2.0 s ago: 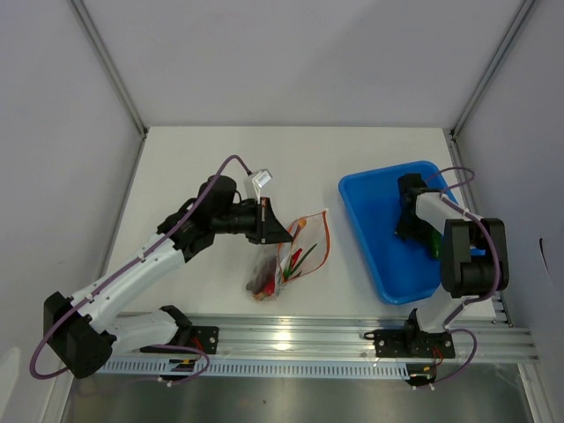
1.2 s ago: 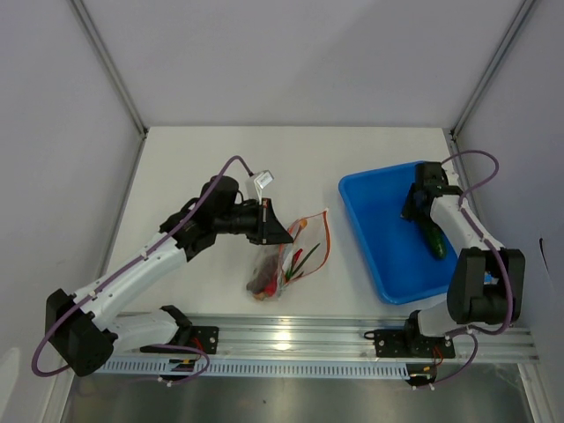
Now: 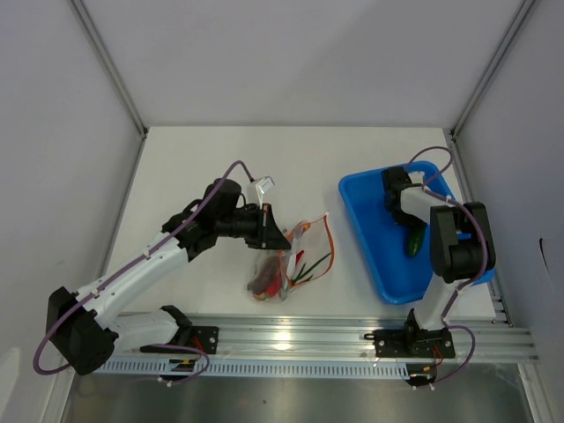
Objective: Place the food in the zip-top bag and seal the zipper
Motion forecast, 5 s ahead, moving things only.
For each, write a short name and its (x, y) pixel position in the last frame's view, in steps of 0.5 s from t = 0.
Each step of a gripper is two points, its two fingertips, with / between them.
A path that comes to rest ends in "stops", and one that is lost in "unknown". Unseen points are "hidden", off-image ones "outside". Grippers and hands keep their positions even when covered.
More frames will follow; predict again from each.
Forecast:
green cucumber: (415, 231) (403, 228) (394, 215) (345, 209) (316, 223) (307, 239) (297, 251) (289, 266) (296, 262) (300, 261) (303, 262)
robot's left gripper: (290, 246)/(290, 246) (289, 247)/(289, 247) (288, 246)/(288, 246) (292, 237)/(292, 237) (295, 233)/(295, 233) (296, 232)/(296, 232) (297, 232)/(297, 232) (295, 232)/(295, 232) stops
robot's right gripper: (413, 225)/(425, 226) (398, 222)/(411, 223) (392, 209)/(407, 212) (342, 194)/(354, 200) (309, 210)/(321, 214) (305, 230)/(317, 236) (293, 241)/(305, 248) (284, 250)/(296, 256) (279, 252)/(307, 262) (285, 254)/(316, 259) (301, 225)/(332, 229)

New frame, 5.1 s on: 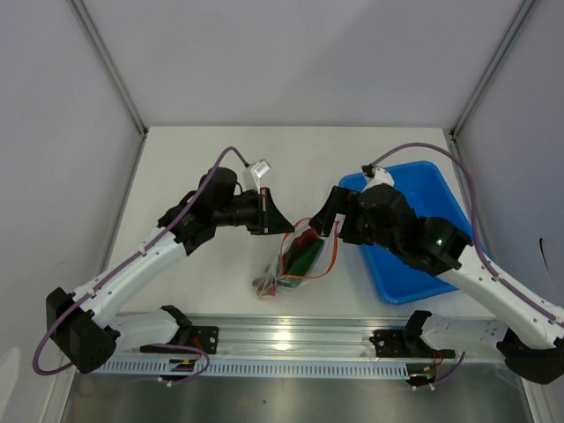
clear zip-top bag with orange zipper: (299, 256) (299, 256) (300, 255) (300, 254) (300, 254) (300, 254) (300, 253) (301, 252) (303, 251) (311, 252) (305, 269)
green cucumber: (303, 262) (302, 262) (302, 261) (302, 259) (302, 259) (302, 259) (303, 258) (305, 257) (308, 259) (318, 267) (316, 279)
robot's left gripper: (294, 228)/(294, 228) (293, 228)/(293, 228) (293, 227)/(293, 227) (294, 226)/(294, 226) (294, 226)/(294, 226) (294, 226)/(294, 226) (294, 226)/(294, 226) (295, 224)/(295, 224) (295, 224)/(295, 224) (285, 220)/(285, 220) (283, 239)/(283, 239)
robot's right gripper: (311, 221)/(342, 227) (331, 237)/(359, 247) (381, 230)/(402, 255) (384, 237)/(405, 263) (399, 242)/(419, 269) (410, 231)/(432, 258) (404, 226)/(429, 250) (339, 247)/(361, 260) (316, 263)/(320, 265) (310, 232)/(310, 232) (314, 254)/(314, 254)

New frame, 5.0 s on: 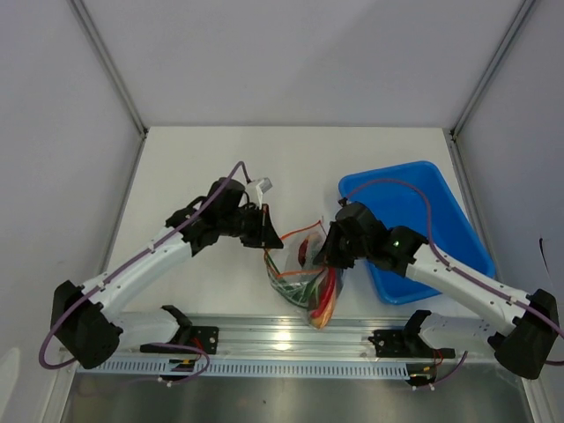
clear zip-top bag with orange zipper: (306, 271) (301, 244) (306, 259) (304, 261) (300, 262) (298, 263) (296, 265) (308, 264) (312, 262) (310, 263) (305, 268)
green cucumber: (317, 282) (304, 252) (315, 272) (313, 274) (310, 275) (308, 275) (307, 277) (316, 269) (315, 269) (314, 272) (310, 278)
robot's left gripper: (282, 244)/(282, 244) (272, 213)/(278, 215) (269, 225)/(274, 227) (273, 224)/(279, 225) (285, 218)/(289, 219) (285, 222)/(290, 224) (288, 235)/(288, 235) (296, 234)/(296, 234) (299, 230)/(299, 230) (300, 228)/(300, 228) (296, 235)/(296, 235)
robot's right gripper: (314, 261)/(314, 261) (316, 241)/(316, 241) (316, 247)/(316, 247) (313, 249)/(313, 249) (309, 251)/(309, 251) (307, 253)/(307, 253) (305, 253)/(310, 253) (307, 232)/(322, 230) (305, 257)/(306, 257) (305, 286)/(305, 286) (297, 296)/(297, 296)

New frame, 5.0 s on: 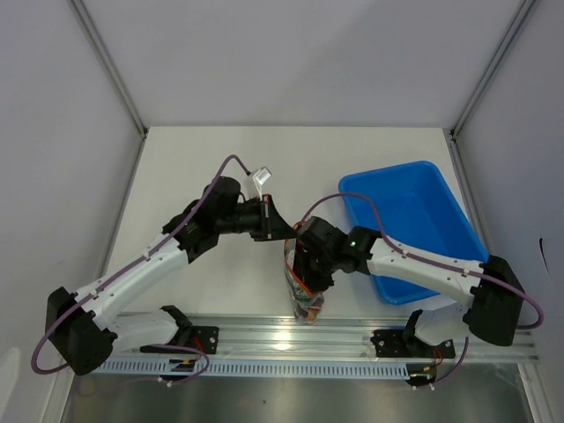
robot's left gripper: (297, 235)/(297, 235) (289, 240)/(289, 240) (286, 239)/(286, 239) (286, 236)/(286, 236) (286, 237)/(286, 237) (286, 236)/(286, 236) (284, 235)/(284, 235) (281, 235)/(281, 235) (279, 234)/(280, 234) (276, 239)/(287, 240) (287, 242)/(290, 243)
robot's right gripper: (298, 296)/(298, 296) (294, 299)/(294, 299) (280, 272)/(295, 270) (289, 272)/(300, 269) (287, 281)/(297, 276) (278, 283)/(286, 279) (286, 278)/(286, 278) (287, 282)/(290, 282) (284, 273)/(301, 269) stops

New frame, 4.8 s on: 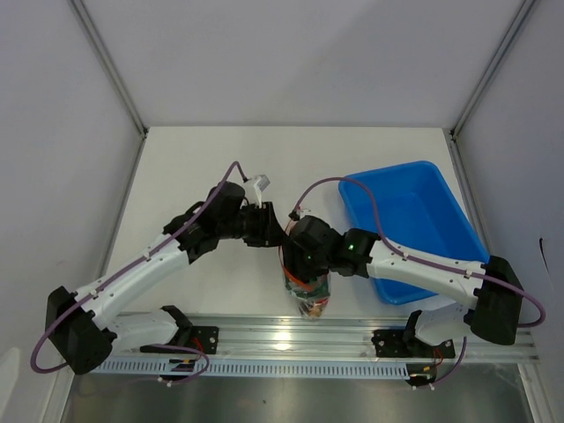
clear zip-top bag with orange zipper: (306, 267) (303, 267) (304, 264) (303, 263) (299, 261) (285, 260) (291, 287) (292, 287) (293, 284) stops
green cucumber: (311, 274) (309, 273) (310, 271) (308, 269) (303, 266) (284, 267) (302, 299) (303, 299) (304, 296) stops
robot's left gripper: (282, 240)/(290, 241) (291, 242)/(291, 242) (293, 240)/(293, 240) (293, 238)/(293, 238) (293, 238)/(293, 238) (303, 218)/(303, 218) (299, 249)/(299, 249) (301, 250)/(301, 250) (305, 247)/(305, 247) stops
robot's right gripper: (284, 275)/(302, 271) (281, 266)/(305, 259) (297, 237)/(325, 232) (313, 256)/(335, 252) (320, 262)/(320, 262) (287, 269)/(287, 269) (272, 280)/(289, 272) (311, 229)/(336, 224) (314, 245)/(332, 237) (301, 258)/(309, 252) (281, 270)/(283, 269)

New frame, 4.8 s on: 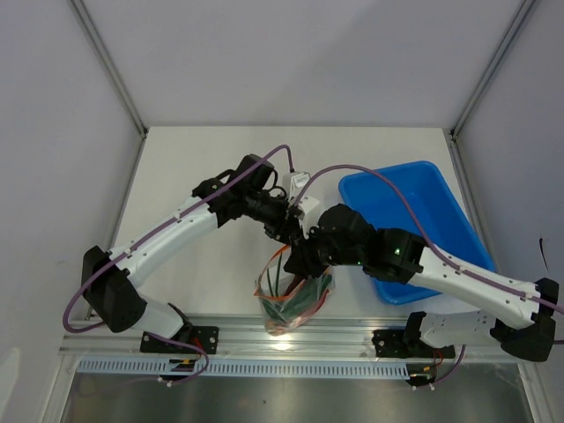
robot's left gripper: (306, 247)/(306, 247) (309, 245)/(309, 245) (307, 249)/(307, 249) (306, 246)/(306, 246) (309, 243)/(309, 243) (309, 246)/(309, 246) (306, 250)/(306, 250) (293, 259)/(293, 259) (297, 255)/(297, 255) (302, 245)/(302, 245) (303, 246)/(303, 246)
robot's right gripper: (285, 267)/(288, 264) (276, 273)/(276, 273) (276, 275)/(276, 275) (274, 287)/(279, 282) (289, 273)/(295, 269) (297, 280)/(299, 279) (295, 292)/(295, 291) (281, 297)/(281, 297) (281, 297)/(282, 297) (291, 302)/(291, 302) (295, 317)/(295, 317)

